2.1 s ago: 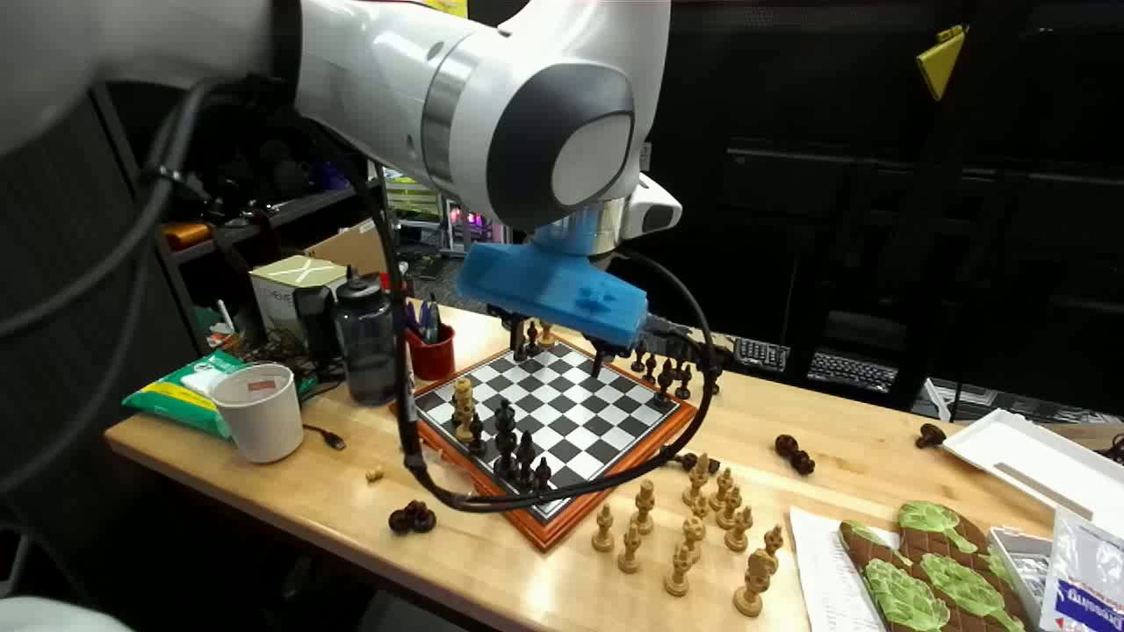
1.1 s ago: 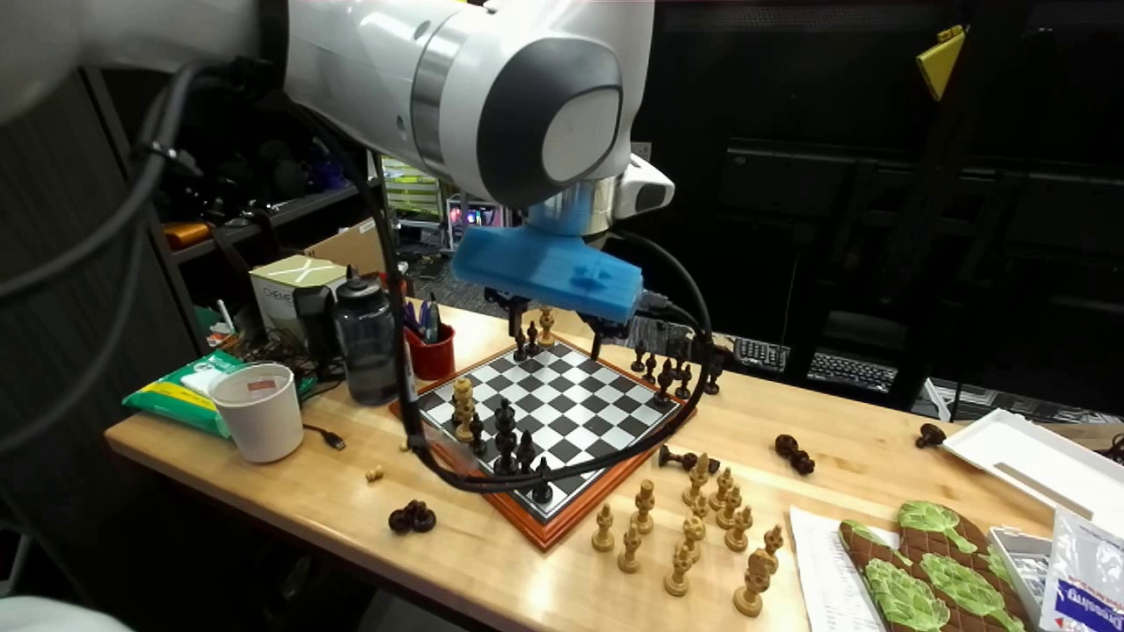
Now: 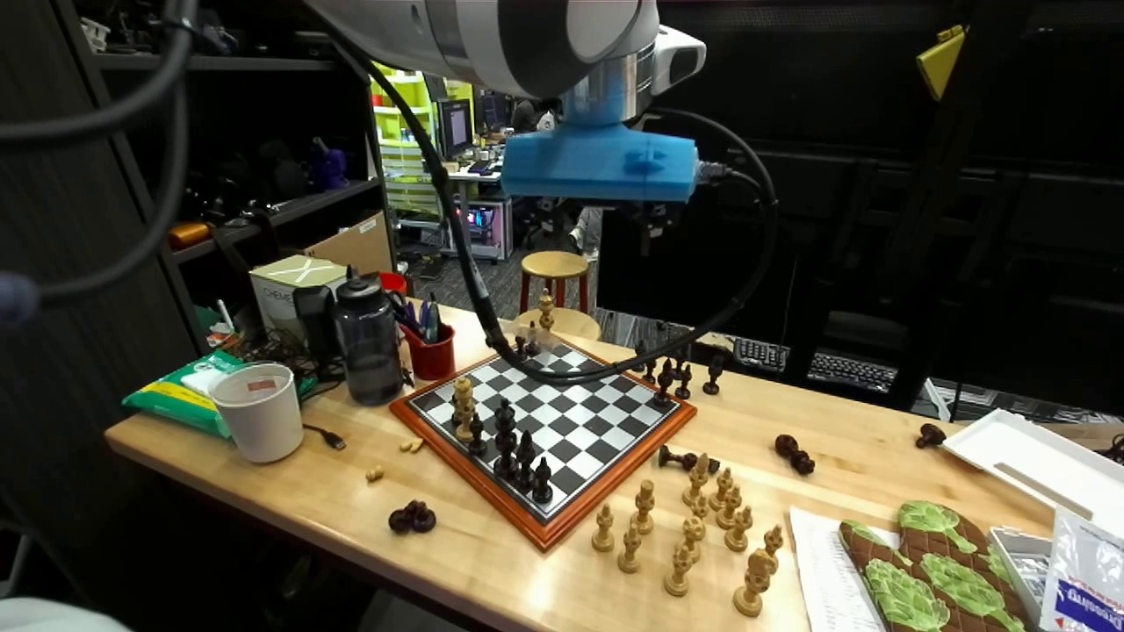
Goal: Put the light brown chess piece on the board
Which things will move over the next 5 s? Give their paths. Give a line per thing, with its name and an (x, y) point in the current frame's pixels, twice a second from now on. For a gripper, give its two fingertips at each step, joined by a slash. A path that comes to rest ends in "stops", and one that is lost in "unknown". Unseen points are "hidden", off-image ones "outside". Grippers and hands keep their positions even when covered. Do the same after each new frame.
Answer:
gripper: (643, 254)/(566, 249) (648, 234)/(580, 219) (585, 254)/(539, 232) (561, 219)/(512, 204) (528, 260)/(475, 241) (521, 277)/(468, 258) (565, 288)/(515, 262) (601, 304)/(552, 271) (629, 321)/(581, 279) (660, 342)/(612, 291) (699, 380)/(651, 316)

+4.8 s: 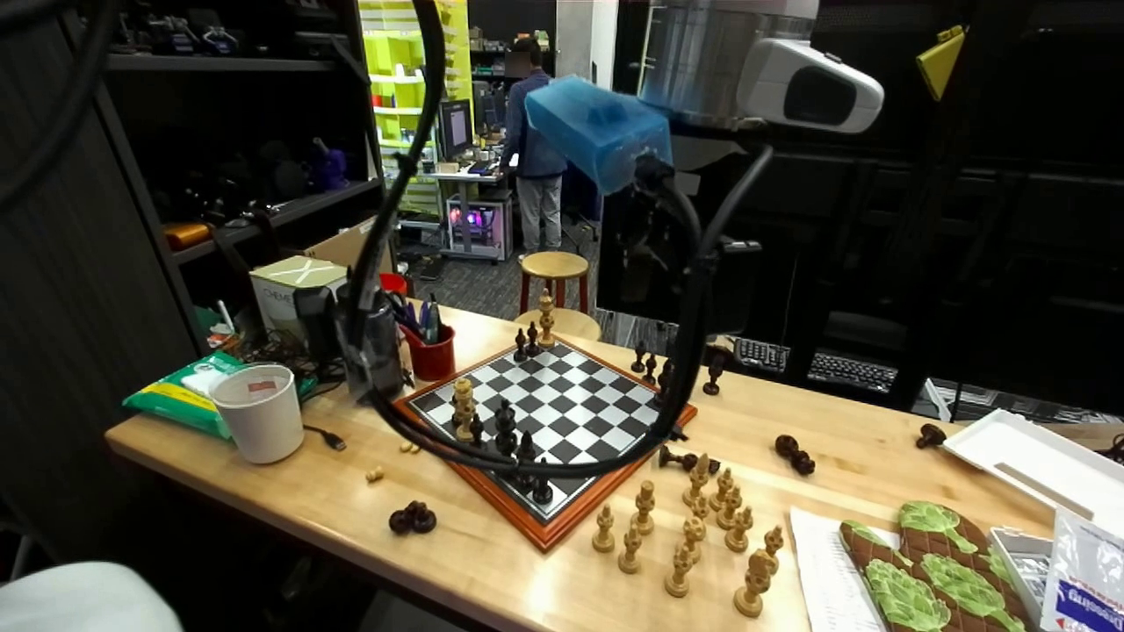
gripper: (683, 365)/(635, 305) (710, 400)/(660, 334) (714, 427)/(663, 361) (721, 457)/(670, 387) (737, 490)/(683, 415) (740, 529)/(684, 453) (735, 512)/(682, 439) (752, 537)/(699, 458) (756, 549)/(703, 469) (754, 564)/(698, 485) (766, 566)/(709, 487)

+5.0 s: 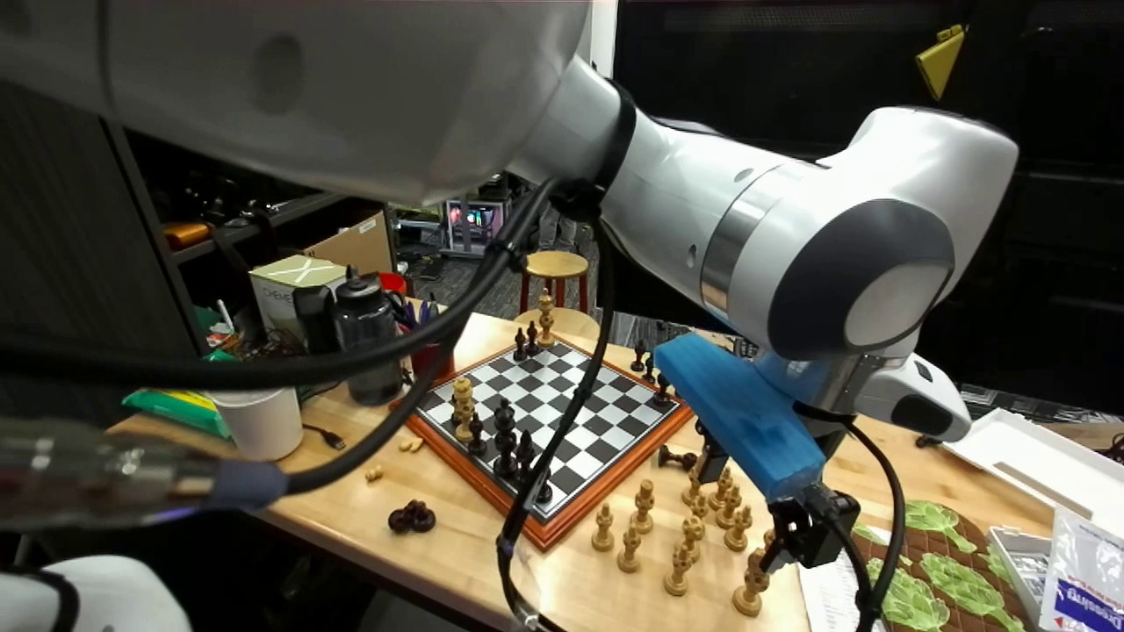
gripper: (766, 566)/(709, 487) (790, 545)/(729, 469) (788, 545)/(728, 468) (776, 537)/(718, 467) (818, 554)/(753, 482) (826, 576)/(761, 500) (823, 585)/(758, 508) (820, 594)/(756, 518) (820, 597)/(756, 521) (800, 604)/(742, 529) (798, 604)/(743, 531)

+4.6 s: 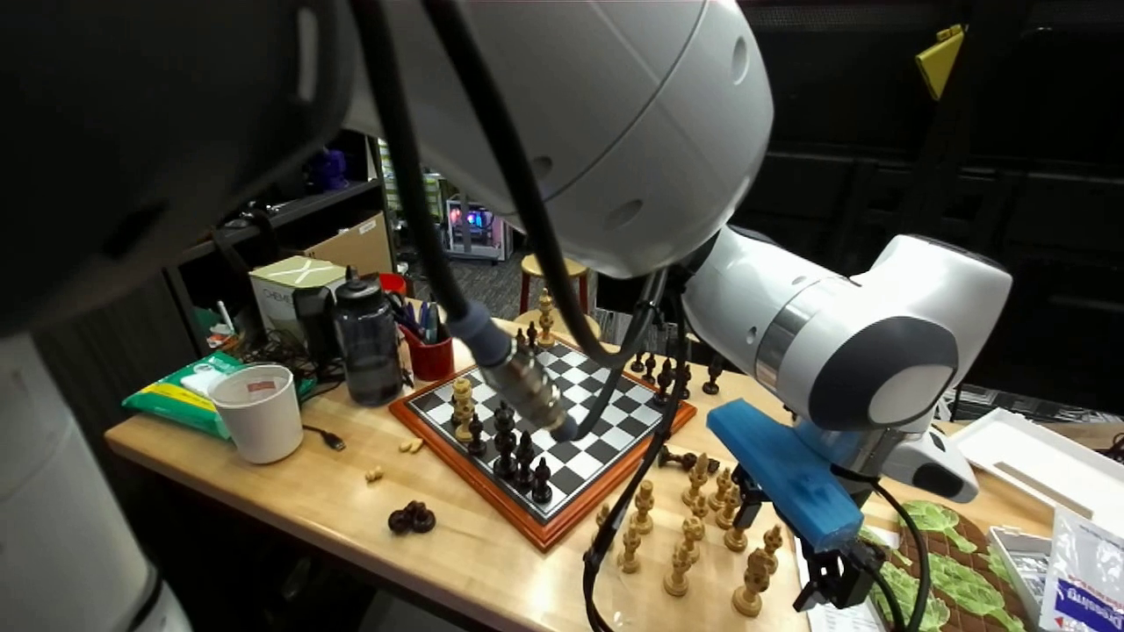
light brown chess piece: (753, 585) (753, 585) (753, 585) (753, 585) (753, 585) (753, 585) (753, 585) (753, 585) (758, 582) (814, 510) (772, 430)
gripper: (798, 605)/(741, 531) (799, 603)/(744, 530) (795, 599)/(741, 526) (795, 602)/(741, 528) (794, 604)/(740, 530) (788, 608)/(735, 533) (777, 610)/(731, 542) (755, 591)/(739, 567) (752, 584)/(743, 571) (818, 525)/(804, 512) (776, 432)/(761, 424)

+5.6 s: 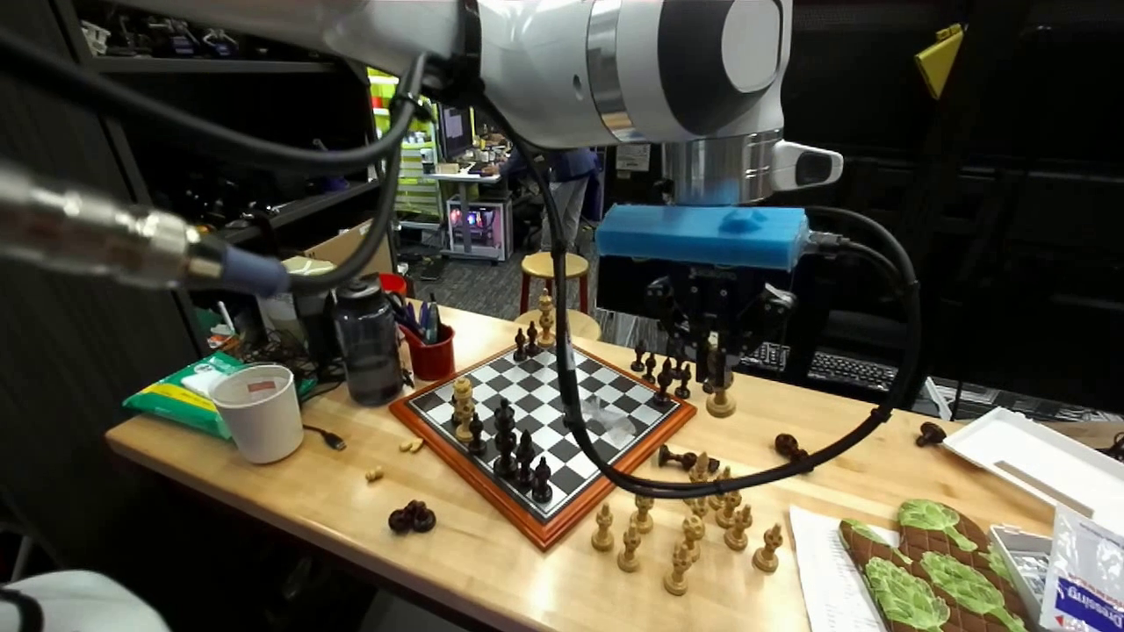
light brown chess piece: (722, 384) (659, 348) (620, 345) (585, 344) (583, 349) (544, 347) (510, 338) (483, 325) (466, 329) (454, 326) (449, 323)
gripper: (721, 385)/(706, 382) (661, 348)/(648, 347) (584, 343)/(572, 343) (584, 342)/(574, 342) (584, 347)/(573, 347) (543, 351)/(534, 351) (511, 341)/(502, 342) (483, 316)/(474, 316) (465, 333)/(455, 333) (456, 320)/(447, 320) (450, 319)/(440, 320)

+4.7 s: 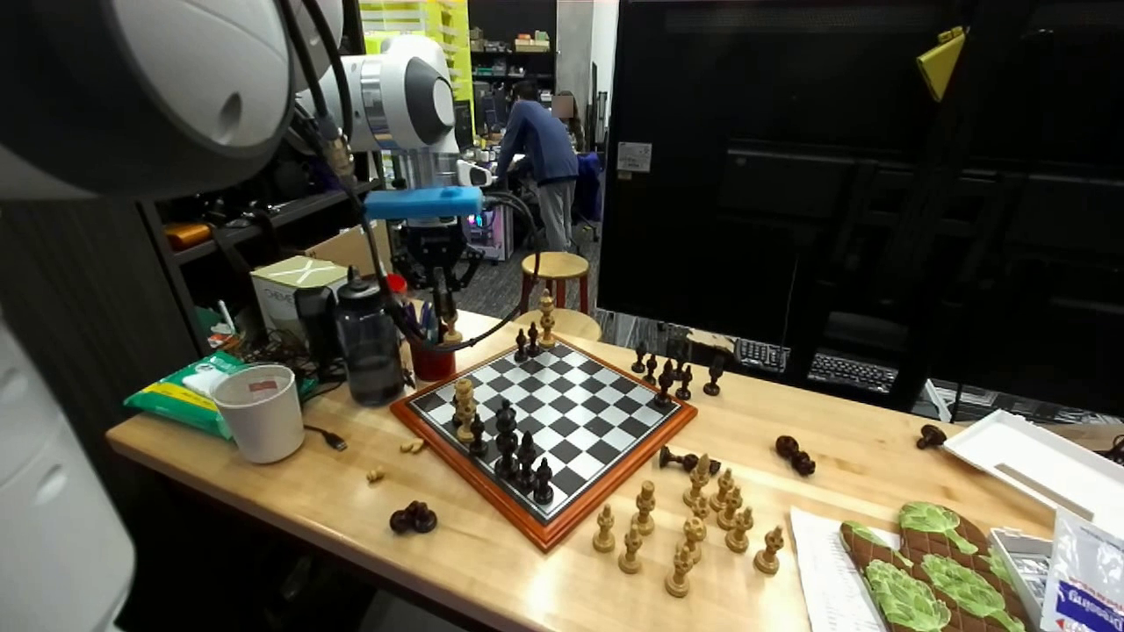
light brown chess piece: (448, 320) (449, 327) (451, 334) (457, 335) (461, 331) (461, 331) (453, 334) (446, 341) (440, 349) (431, 356) (423, 363)
gripper: (452, 317)/(442, 317) (449, 324)/(439, 324) (452, 327)/(442, 329) (465, 326)/(456, 328) (469, 321)/(460, 324) (471, 323)/(463, 326) (464, 325)/(456, 328) (456, 333)/(449, 336) (453, 344)/(445, 347) (450, 351)/(442, 354) (434, 354)/(426, 357)

